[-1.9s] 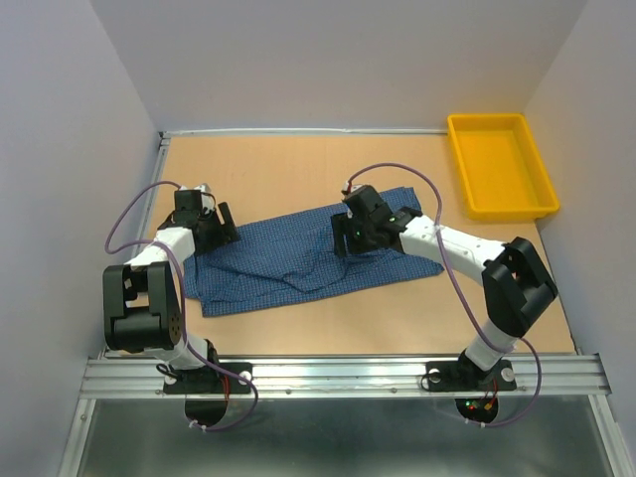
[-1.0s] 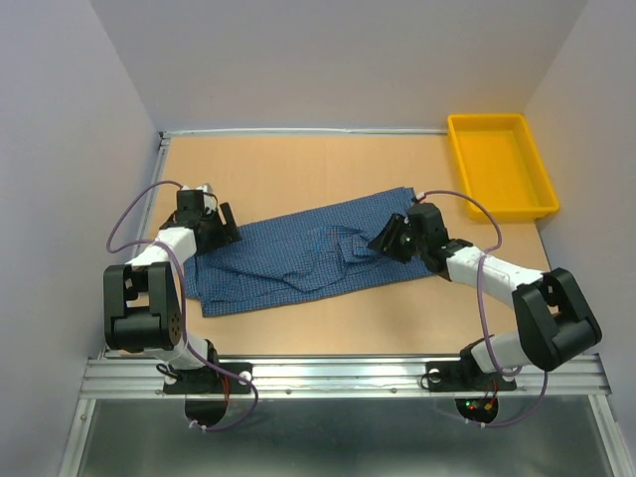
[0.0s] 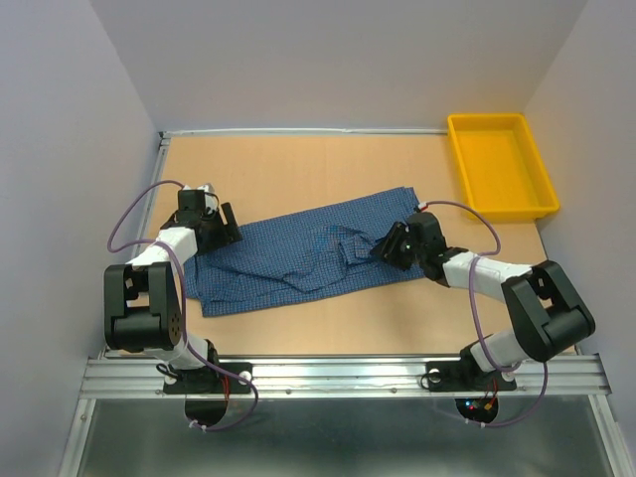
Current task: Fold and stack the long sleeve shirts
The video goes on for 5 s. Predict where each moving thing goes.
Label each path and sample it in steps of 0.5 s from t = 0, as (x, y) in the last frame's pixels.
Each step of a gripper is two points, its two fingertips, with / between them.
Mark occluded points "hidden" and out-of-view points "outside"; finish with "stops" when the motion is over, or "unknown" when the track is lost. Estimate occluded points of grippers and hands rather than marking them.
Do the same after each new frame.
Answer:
robot's left gripper: (218, 246)/(241, 237) (218, 246)/(241, 238) (218, 247)/(242, 238) (218, 247)/(242, 239) (222, 232)/(246, 223) (224, 262)/(243, 247) (227, 268)/(245, 251) (227, 270)/(246, 254) (228, 270)/(246, 254) (228, 270)/(246, 255) (224, 259)/(244, 243)
robot's right gripper: (372, 251)/(381, 256) (372, 249)/(377, 253) (385, 231)/(385, 231) (381, 216)/(394, 216) (380, 219)/(393, 223) (347, 253)/(357, 257) (397, 238)/(410, 246) (393, 249)/(402, 255) (396, 245)/(396, 245) (408, 233)/(408, 233) (395, 221)/(411, 225)

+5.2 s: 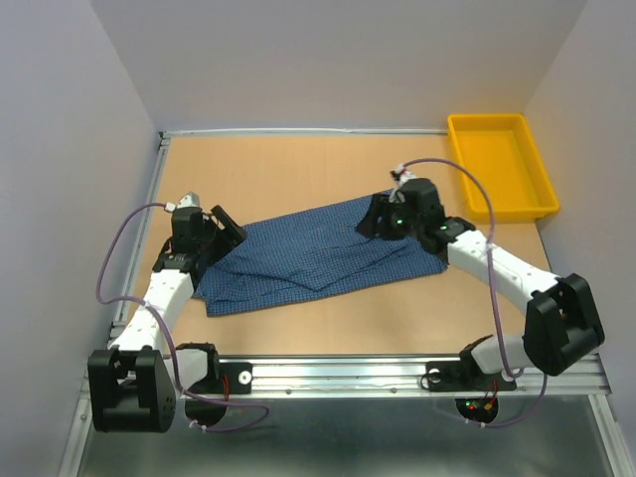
blue checked long sleeve shirt: (317, 253) (317, 252) (317, 252) (319, 252) (323, 252) (333, 251) (330, 251) (323, 252) (320, 255) (320, 255) (320, 248)
robot's left gripper: (227, 248)/(246, 233) (237, 252)/(254, 238) (228, 246)/(244, 231) (227, 226)/(246, 210) (257, 245)/(273, 230) (240, 245)/(257, 228) (231, 258)/(251, 243) (245, 192)/(266, 183) (254, 169)/(277, 162) (279, 213)/(298, 207) (287, 217)/(305, 213)
robot's right gripper: (356, 229)/(371, 229) (300, 276)/(306, 273) (323, 287)/(328, 286) (333, 239)/(343, 240) (356, 221)/(365, 226) (400, 216)/(412, 221) (392, 244)/(406, 245) (360, 300)/(373, 298) (326, 288)/(340, 281) (353, 268)/(364, 263) (354, 301)/(363, 296)

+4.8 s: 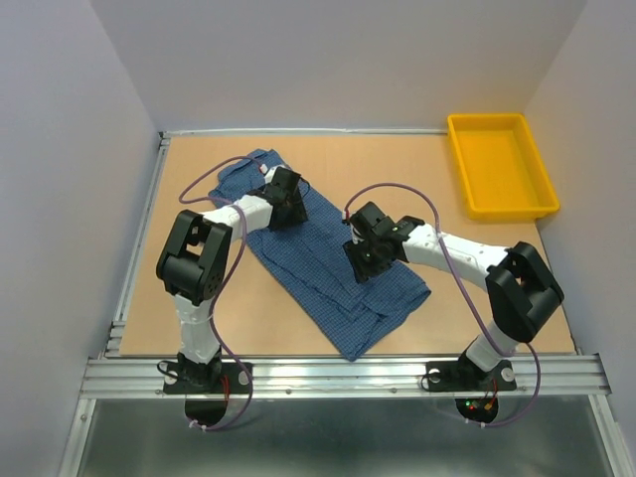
blue checked long sleeve shirt: (320, 255) (320, 238) (324, 240) (324, 240) (306, 240) (301, 240) (301, 239) (305, 236) (319, 232) (326, 232) (333, 232)
robot's left gripper: (284, 225)/(302, 220) (293, 205)/(312, 204) (286, 193)/(310, 194) (223, 191)/(251, 180) (207, 210)/(233, 199) (232, 243)/(256, 232) (244, 246)/(262, 236) (261, 219)/(269, 215) (274, 216)/(282, 213) (266, 241)/(288, 228) (277, 303)/(300, 291)
robot's right gripper: (357, 281)/(367, 276) (317, 337)/(326, 331) (308, 307)/(316, 301) (324, 299)/(332, 293) (282, 302)/(292, 296) (319, 226)/(330, 224) (342, 249)/(350, 248) (347, 255)/(347, 255) (370, 245)/(370, 245) (377, 236)/(393, 240) (390, 286)/(406, 293)

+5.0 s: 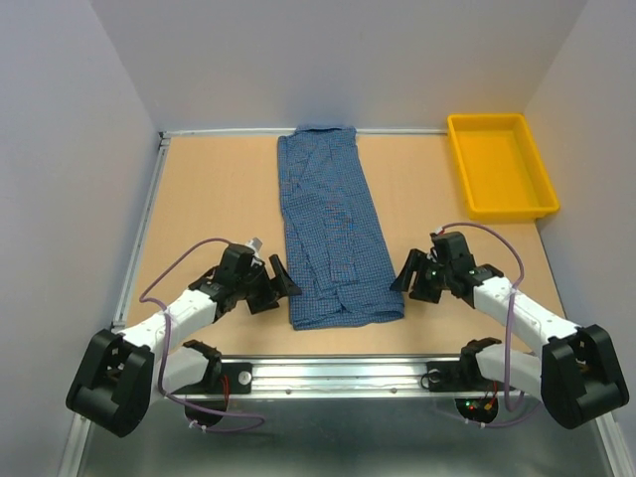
blue checked long sleeve shirt: (333, 232) (333, 232) (331, 234) (327, 226) (321, 209) (317, 192) (314, 190) (311, 188) stops
robot's left gripper: (279, 304)/(301, 292) (296, 307)/(310, 300) (296, 315)/(296, 315) (294, 310)/(294, 310) (284, 239)/(284, 239) (278, 205)/(278, 205) (279, 200)/(279, 200) (272, 190)/(272, 190) (264, 189)/(265, 188) (240, 174)/(257, 155) (253, 208)/(274, 193)
robot's right gripper: (390, 288)/(406, 295) (387, 298)/(398, 303) (392, 303)/(392, 303) (392, 292)/(392, 292) (371, 225)/(371, 225) (355, 194)/(355, 194) (356, 204)/(357, 205) (357, 183)/(359, 184) (354, 183)/(363, 184) (346, 192)/(359, 189) (304, 238)/(314, 230)

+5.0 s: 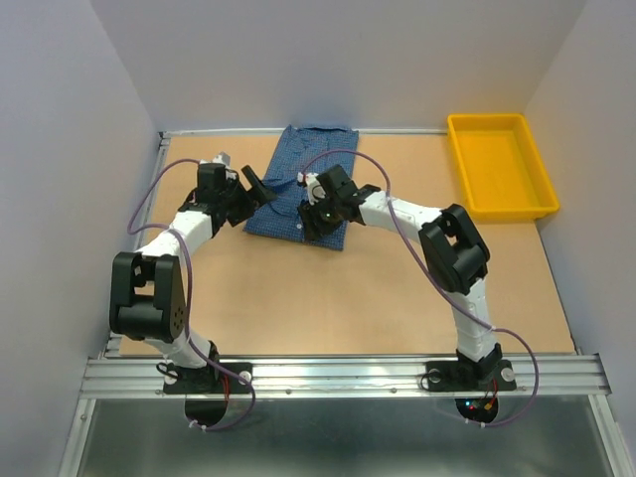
blue checked long sleeve shirt: (307, 187) (308, 205) (311, 239) (313, 236) (314, 233) (321, 218) (326, 210) stops
robot's left gripper: (253, 212)/(274, 196) (238, 250)/(260, 232) (231, 277)/(247, 260) (233, 276)/(248, 260) (239, 273)/(243, 268) (239, 272)/(244, 267) (245, 268)/(254, 258) (256, 263)/(265, 254) (267, 218)/(280, 211) (293, 197)/(306, 192) (306, 183)/(320, 180)
robot's right gripper: (305, 240)/(315, 232) (301, 269)/(311, 263) (288, 284)/(299, 275) (260, 268)/(268, 254) (274, 268)/(282, 253) (294, 243)/(302, 231) (305, 222)/(305, 221) (321, 179)/(323, 178) (326, 194)/(333, 192) (337, 211)/(345, 210) (342, 203)/(348, 204)

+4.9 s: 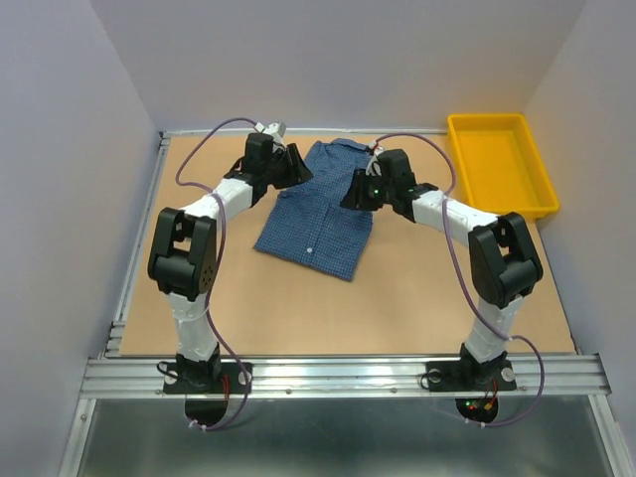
blue checked long sleeve shirt: (326, 210) (326, 207) (326, 206) (326, 206) (328, 204) (330, 203) (331, 204) (331, 204) (331, 204) (327, 228) (324, 244)
robot's left gripper: (299, 179)/(313, 176) (326, 219)/(339, 215) (325, 209)/(338, 205) (249, 190)/(272, 178) (259, 226)/(280, 213) (269, 220)/(286, 208) (274, 226)/(289, 214) (242, 224)/(263, 206) (225, 250)/(249, 233) (224, 263)/(249, 246) (237, 279)/(259, 261)
robot's right gripper: (340, 204)/(347, 204) (343, 214)/(348, 216) (353, 210)/(358, 213) (310, 171)/(316, 173) (295, 202)/(302, 205) (313, 206)/(319, 209) (328, 260)/(334, 262) (337, 243)/(346, 242) (339, 221)/(352, 216) (328, 252)/(340, 246) (298, 275)/(312, 270)

